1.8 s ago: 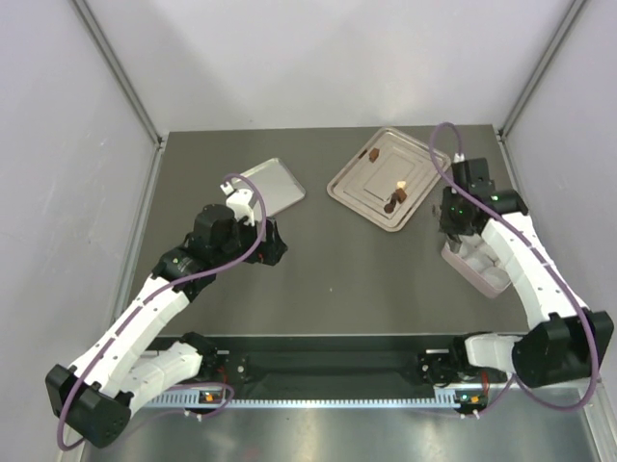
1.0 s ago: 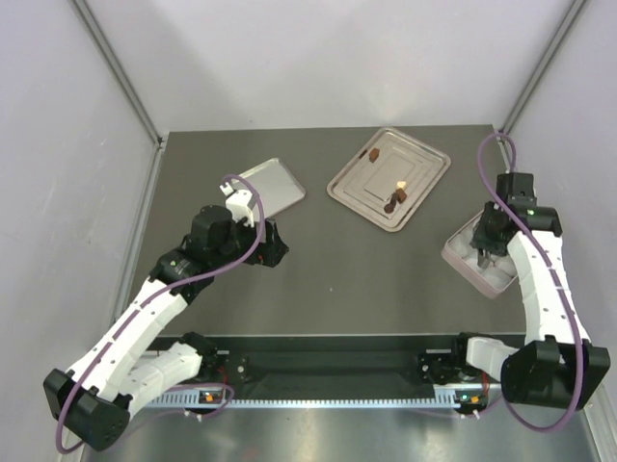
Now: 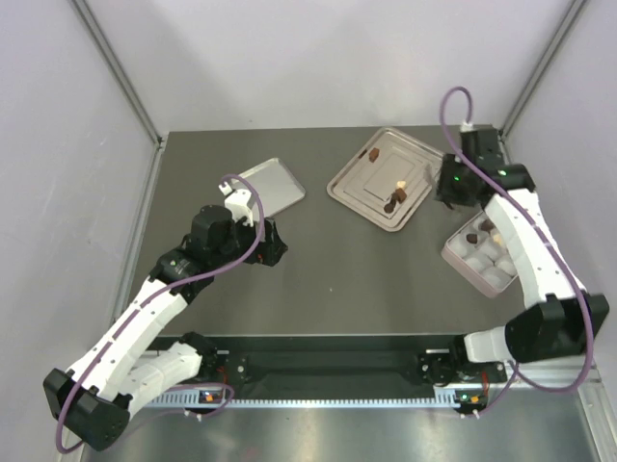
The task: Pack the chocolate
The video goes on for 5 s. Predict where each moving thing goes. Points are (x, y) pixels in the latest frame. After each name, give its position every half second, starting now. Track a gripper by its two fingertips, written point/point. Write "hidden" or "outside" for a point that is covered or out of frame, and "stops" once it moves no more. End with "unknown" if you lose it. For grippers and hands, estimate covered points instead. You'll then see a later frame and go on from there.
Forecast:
metal tongs: (440, 188) (380, 172) (374, 183) (372, 186) (376, 187) (394, 193) (447, 219) (486, 255) (489, 260) (469, 243) (446, 224)
square brown chocolate: (373, 154) (373, 154) hidden hidden hidden hidden (432, 193) hidden hidden hidden hidden
robot's right gripper: (437, 197)/(451, 199) (378, 168)/(390, 169) (370, 166)/(382, 168) (370, 175)/(380, 177) (374, 181)/(381, 182) (386, 196)/(393, 196) (447, 220)/(454, 222) (484, 253)/(491, 256) (487, 260)/(497, 265) (487, 253)/(499, 260) (433, 218)/(447, 220)

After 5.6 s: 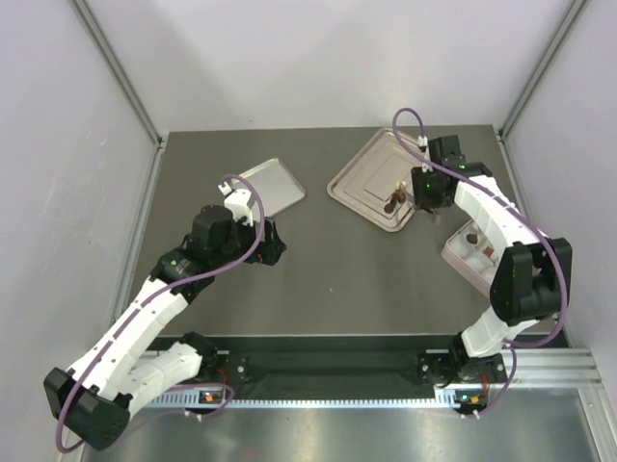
metal tongs: (420, 203) (412, 208) (414, 208) (413, 210) (443, 213) (484, 232) (497, 262) (497, 273) (504, 261) (471, 231) (422, 199)
square brown chocolate: (400, 194) (400, 194) (400, 194) (400, 195) hidden hidden hidden hidden hidden hidden (511, 264)
robot's right gripper: (416, 207)/(428, 206) (410, 213)/(422, 211) (411, 213)/(422, 211) (410, 214)/(419, 214) (424, 208)/(432, 209) (488, 225)/(495, 229) (498, 263)/(505, 268) (496, 274)/(504, 279) (498, 267)/(509, 275) (490, 222)/(504, 231) (417, 201)/(431, 204)

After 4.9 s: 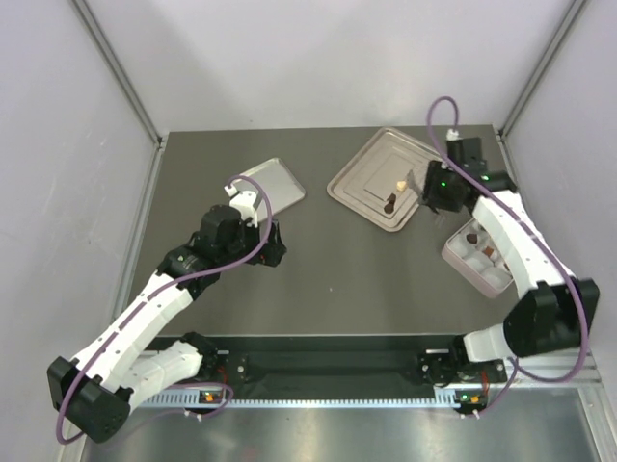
metal tongs: (427, 198) (402, 204) (398, 204) (406, 206) (450, 234) (466, 262) (466, 263) (467, 253) (434, 215) (410, 200) (404, 199)
oval dark chocolate: (392, 199) (392, 199) (392, 198) (399, 199) (438, 209) hidden hidden (463, 252) stops
robot's right gripper: (421, 201)/(436, 204) (398, 208)/(412, 210) (394, 213)/(401, 214) (399, 202)/(405, 203) (455, 235)/(462, 237) (464, 256)/(471, 258) (462, 256)/(472, 260) (464, 245)/(476, 249) (426, 217)/(439, 220) (403, 201)/(417, 203) (399, 203)/(412, 204)

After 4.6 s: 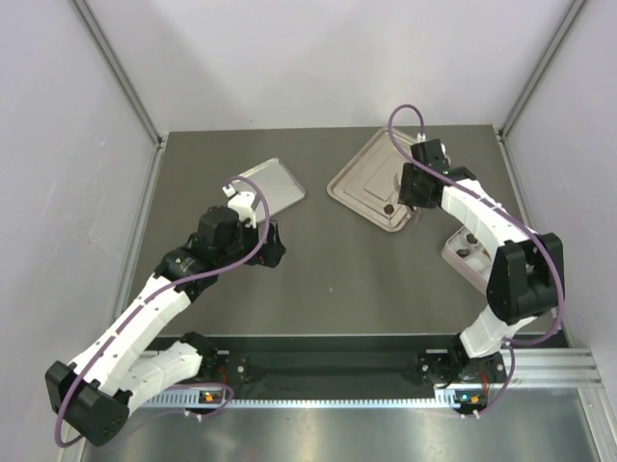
metal tongs: (407, 198) (403, 199) (404, 202) (404, 200) (416, 200) (450, 235) (473, 269) (476, 279) (476, 279) (477, 269) (479, 255)
robot's right gripper: (403, 201)/(417, 203) (399, 203)/(412, 205) (399, 206)/(410, 207) (399, 208)/(408, 209) (408, 201)/(417, 202) (451, 233)/(459, 235) (472, 272)/(481, 275) (471, 281)/(481, 285) (472, 279)/(483, 284) (471, 277)/(483, 283) (473, 260)/(487, 266)

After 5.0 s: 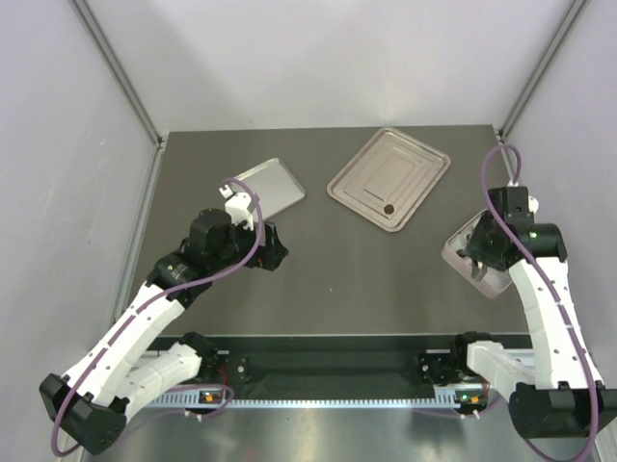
metal tongs: (479, 253) (430, 225) (395, 218) (395, 219) (393, 223) (397, 218) (431, 231) (479, 257) (488, 265) (493, 284) (493, 290)
robot's left gripper: (257, 243)/(287, 250) (248, 237)/(280, 244) (242, 233)/(275, 237) (242, 233)/(275, 237) (242, 233)/(275, 237) (242, 233)/(275, 237) (247, 235)/(279, 240) (252, 237)/(283, 244) (253, 237)/(284, 245) (259, 241)/(289, 249) (261, 242)/(291, 250)
robot's right gripper: (472, 254)/(486, 261) (412, 224)/(426, 226) (390, 222)/(403, 223) (391, 223)/(404, 223) (391, 227)/(402, 227) (395, 221)/(403, 221) (427, 227)/(436, 228) (475, 256)/(484, 260) (486, 264)/(495, 269) (491, 283)/(500, 289) (491, 287)/(499, 293)

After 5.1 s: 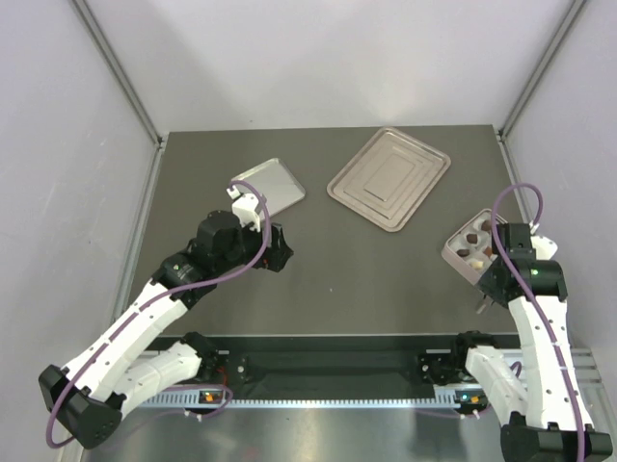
metal tongs: (492, 292) (492, 293) (492, 293) (489, 255) (446, 215) (388, 192) (359, 234) (325, 257) (298, 262) (299, 264) (302, 265)
robot's left gripper: (262, 242)/(292, 251) (262, 243)/(292, 251) (262, 243)/(292, 251) (260, 241)/(290, 250) (258, 241)/(289, 249) (256, 227)/(287, 227) (240, 196)/(269, 184) (219, 195)/(244, 177) (223, 211)/(246, 193) (224, 212)/(247, 195) (229, 221)/(251, 205)
robot's right gripper: (490, 290)/(498, 297) (486, 291)/(497, 299) (486, 290)/(498, 299) (484, 254)/(497, 260) (445, 221)/(455, 225) (373, 188)/(384, 189) (353, 243)/(364, 242) (316, 258)/(329, 256) (295, 263)/(314, 262) (291, 266)/(321, 268) (294, 240)/(328, 239)

